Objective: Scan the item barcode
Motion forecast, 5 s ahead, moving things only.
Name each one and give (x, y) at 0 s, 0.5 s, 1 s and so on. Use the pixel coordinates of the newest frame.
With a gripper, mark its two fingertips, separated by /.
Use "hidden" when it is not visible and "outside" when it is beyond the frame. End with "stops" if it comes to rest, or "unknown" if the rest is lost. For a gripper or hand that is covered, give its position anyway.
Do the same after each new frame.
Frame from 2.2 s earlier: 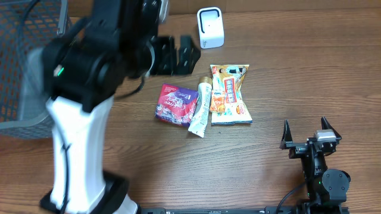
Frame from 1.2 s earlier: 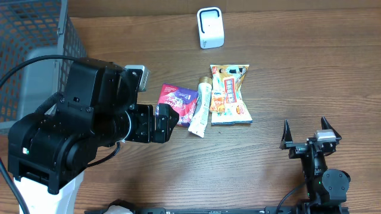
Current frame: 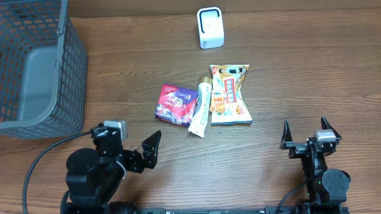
yellow and white snack bag: (230, 95) (230, 95) (230, 95) (230, 95) (230, 95) (230, 95) (230, 95) (230, 95) (230, 95) (230, 95) (245, 98)
robot's left gripper: (125, 128)/(157, 132) (123, 123)/(156, 129) (123, 120)/(156, 126) (127, 121)/(157, 126) (134, 128)/(160, 129) stops
robot's right gripper: (285, 122)/(320, 118) (285, 122)/(320, 118) (285, 122)/(320, 118) (285, 122)/(320, 118) (250, 158)/(275, 128) (271, 155)/(310, 123) (259, 131)/(278, 98) (252, 88)/(275, 92) (240, 82)/(259, 86) (233, 92)/(247, 93) (257, 95)/(257, 95)

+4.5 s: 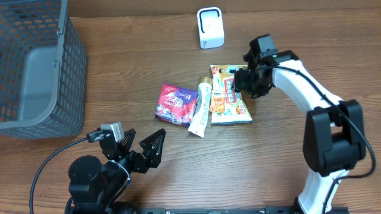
yellow and white snack bag: (230, 95) (245, 98) (259, 101) (261, 100) (264, 99) (269, 101) (272, 106) (265, 104) (240, 96) (229, 96) (261, 107)
robot's left gripper: (135, 130)/(161, 131) (135, 130)/(161, 131) (135, 130)/(161, 131) (135, 131)/(161, 131) (135, 131)/(161, 131) (135, 131)/(161, 131) (135, 131)/(161, 131) (138, 144)/(163, 141) stops
robot's right gripper: (233, 92)/(247, 93) (257, 95)/(257, 95) (254, 93)/(275, 92) (244, 98)/(264, 97) (249, 98)/(267, 97) (259, 103)/(259, 103) (245, 102)/(269, 101) (261, 103)/(263, 103) (244, 95)/(244, 95) (228, 88)/(228, 88) (283, 108)/(289, 110)

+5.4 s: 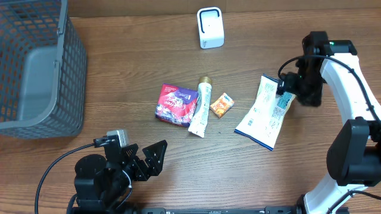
yellow and white snack bag: (266, 112) (250, 111) (238, 110) (238, 110) (238, 110) (235, 109) (246, 105) (261, 102) (238, 98) (235, 97) (235, 97)
small orange packet: (222, 105) (219, 105) (216, 105) stops
robot's right gripper: (277, 99)/(300, 105) (250, 106)/(256, 109) (229, 96)/(239, 99) (259, 86)/(288, 92) (244, 110)/(264, 119) (240, 119)/(244, 122) (270, 104)/(270, 104) (267, 94)/(267, 94) (218, 103)/(228, 103) (240, 83)/(268, 88) (232, 104)/(253, 106)

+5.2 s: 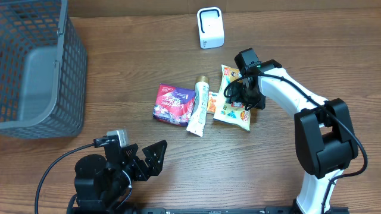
yellow and white snack bag: (235, 97) (233, 83) (232, 68) (222, 38) (211, 18) (203, 12) (203, 11) hidden hidden hidden hidden
robot's right gripper: (231, 104)/(252, 106) (243, 105)/(243, 105) (243, 76)/(243, 76) (229, 46)/(229, 46) (219, 13)/(219, 13) (210, 13)/(210, 13) (213, 13)/(213, 13) (315, 6)/(315, 6) outside outside outside

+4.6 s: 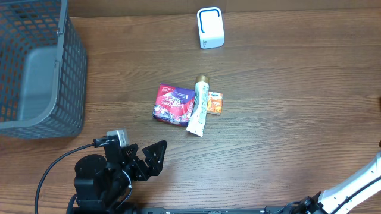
small orange packet: (214, 103) (214, 103) (214, 103) (214, 103) (214, 103) (218, 102) (226, 103) (236, 103) (236, 102) (233, 100) (232, 98)
robot's right gripper: outside outside outside (371, 44)/(377, 59) (232, 80)/(245, 81) (215, 108)/(222, 108) (244, 102)/(258, 100) (220, 104)/(232, 102) (235, 106)/(236, 105) (219, 94)/(219, 94) (231, 99)/(240, 102)

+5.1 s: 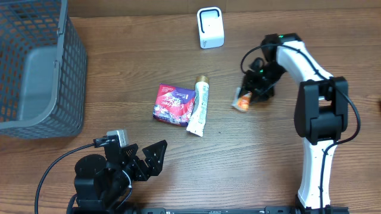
small orange packet: (242, 99) (251, 99) (258, 98) (254, 97) (234, 94) (219, 95) (221, 98) (226, 96) (226, 98) (220, 84) (221, 73)
robot's right gripper: (241, 100)/(251, 103) (264, 92)/(279, 95) (260, 96)/(268, 97) (251, 99)/(259, 98) (253, 101)/(253, 101) (210, 97)/(210, 97) (236, 97)/(242, 101) (240, 91)/(250, 94) (226, 99)/(229, 99) (221, 84)/(222, 85) (224, 74)/(224, 74)

